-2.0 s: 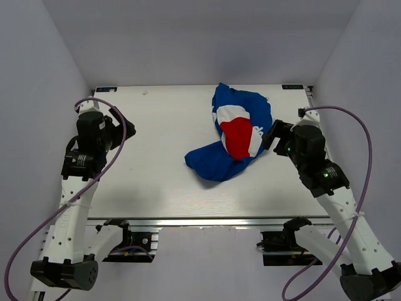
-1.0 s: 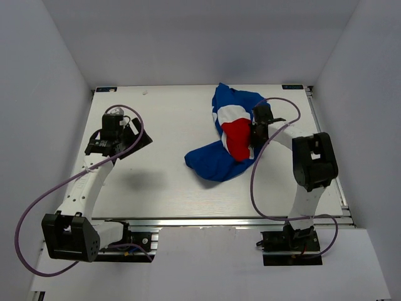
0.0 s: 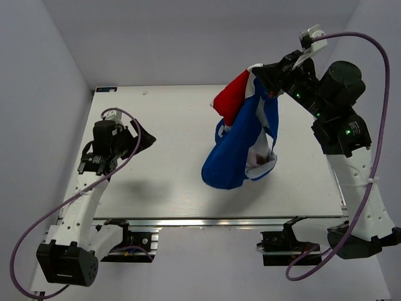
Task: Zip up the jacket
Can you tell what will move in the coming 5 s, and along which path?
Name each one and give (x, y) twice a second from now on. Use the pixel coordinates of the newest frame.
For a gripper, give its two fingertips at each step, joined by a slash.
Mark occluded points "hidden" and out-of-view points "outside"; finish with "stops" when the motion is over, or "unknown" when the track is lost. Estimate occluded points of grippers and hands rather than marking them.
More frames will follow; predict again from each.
blue, red and white jacket: (243, 132) (200, 178) (200, 179) (200, 179) (200, 179) (198, 174) (198, 157) (217, 134) (230, 132) (218, 146) (202, 153)
robot's left gripper: (138, 147)/(154, 138) (138, 151)/(154, 143) (152, 176)/(168, 169) (159, 166)/(175, 160) (167, 164)/(167, 164) (164, 154)/(164, 154) (151, 136)/(151, 136) (144, 110)/(144, 110) (128, 100)/(128, 100) (169, 86)/(169, 86) (174, 103)/(174, 103)
robot's right gripper: (253, 68)/(253, 68) (180, 131)/(185, 128) (206, 142)/(222, 135) (229, 146)/(245, 146) (226, 141)/(242, 143) (230, 139)/(230, 139) (270, 94)/(270, 94) (318, 68)/(318, 68) (399, 59)/(399, 59) (308, 71)/(308, 71) (275, 112)/(275, 112)

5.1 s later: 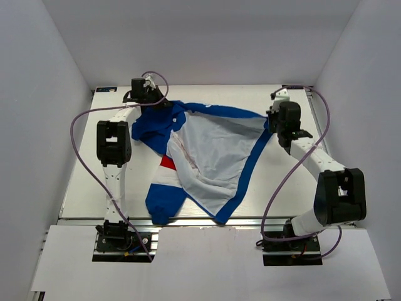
blue, red and white jacket: (199, 154) (196, 156) (196, 156) (196, 156) (196, 156) (197, 155) (197, 152) (195, 150) (193, 148) (192, 148) (194, 142)
robot's left gripper: (171, 105)/(171, 105) (161, 114)/(172, 108) (141, 127)/(157, 118) (143, 170)/(158, 159) (149, 165)/(163, 155) (154, 154)/(154, 154) (144, 136)/(144, 136) (161, 109)/(161, 109) (160, 111)/(177, 105) (168, 161)/(186, 156) (160, 148)/(177, 144)
robot's right gripper: (273, 120)/(273, 120) (258, 148)/(275, 148) (231, 164)/(249, 158) (212, 233)/(223, 215) (214, 223)/(226, 211) (222, 215)/(222, 215) (226, 190)/(226, 190) (244, 158)/(244, 158) (243, 150)/(260, 152) (236, 130)/(253, 130) (236, 151)/(252, 152)

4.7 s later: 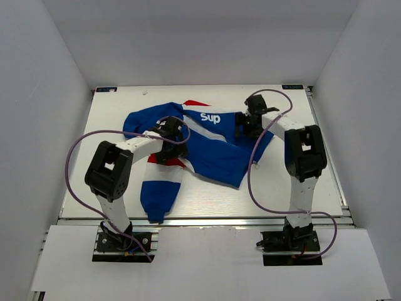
blue, red and white jacket: (192, 148) (195, 138) (192, 137) stops
robot's left gripper: (165, 162)/(182, 156) (157, 131)/(174, 129) (155, 132)/(173, 129) (194, 169)/(211, 168) (198, 179)/(217, 179) (199, 177)/(208, 177) (195, 178)/(203, 178) (186, 186)/(192, 187) (186, 178)/(206, 180) (177, 178)/(198, 180) (173, 177)/(193, 177)
robot's right gripper: (236, 138)/(252, 138) (223, 167)/(239, 167) (224, 170)/(241, 169) (223, 185)/(241, 183) (227, 187)/(245, 187) (227, 187)/(246, 187) (224, 186)/(242, 185) (223, 182)/(241, 182) (222, 181)/(240, 179) (220, 186)/(239, 183) (222, 190)/(241, 187)

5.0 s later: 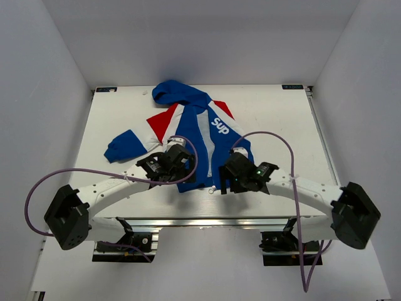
robot's left gripper: (173, 177)/(193, 177) (173, 177)/(193, 176) (173, 178)/(193, 177) (170, 177)/(190, 176) (170, 176)/(190, 175) (184, 177)/(203, 179) (195, 181)/(204, 182) (196, 183)/(199, 184) stops
robot's right gripper: (222, 190)/(240, 187) (213, 183)/(230, 182) (213, 182)/(228, 181) (219, 181)/(228, 181) (222, 181)/(225, 181) (223, 184)/(224, 184) (226, 185)/(227, 185) (232, 197)/(239, 196) (227, 195)/(239, 193) (224, 192)/(237, 191) (222, 192)/(236, 190)

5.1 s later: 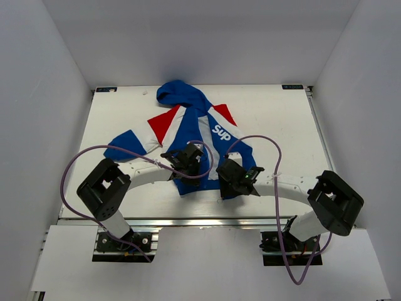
robot's left gripper: (196, 184)/(198, 184) (194, 184)/(196, 184) (190, 182)/(202, 183) (193, 178)/(209, 182) (194, 183)/(203, 186) (198, 181)/(198, 181) (205, 162)/(205, 162) (203, 158)/(203, 158) (210, 157)/(210, 157) (208, 156)/(208, 156) (210, 151)/(210, 151)
robot's right gripper: (223, 192)/(236, 190) (231, 191)/(235, 191) (233, 193)/(233, 193) (232, 189)/(232, 189) (232, 189)/(232, 189) (231, 187)/(231, 187) (221, 170)/(221, 170) (216, 152)/(216, 152) (216, 147)/(216, 147) (225, 142)/(225, 142) (222, 149)/(222, 149)

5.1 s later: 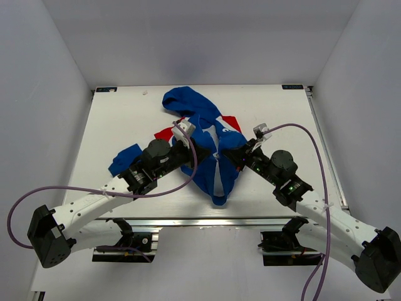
robot's left gripper: (210, 150)/(210, 150) (208, 153)/(208, 153) (209, 154)/(209, 154) (210, 155)/(210, 155) (209, 154)/(209, 154) (209, 153)/(209, 153) (209, 153)/(209, 153) (209, 153)/(209, 153) (210, 154)/(210, 154) (210, 156)/(210, 156) (211, 161)/(211, 161)

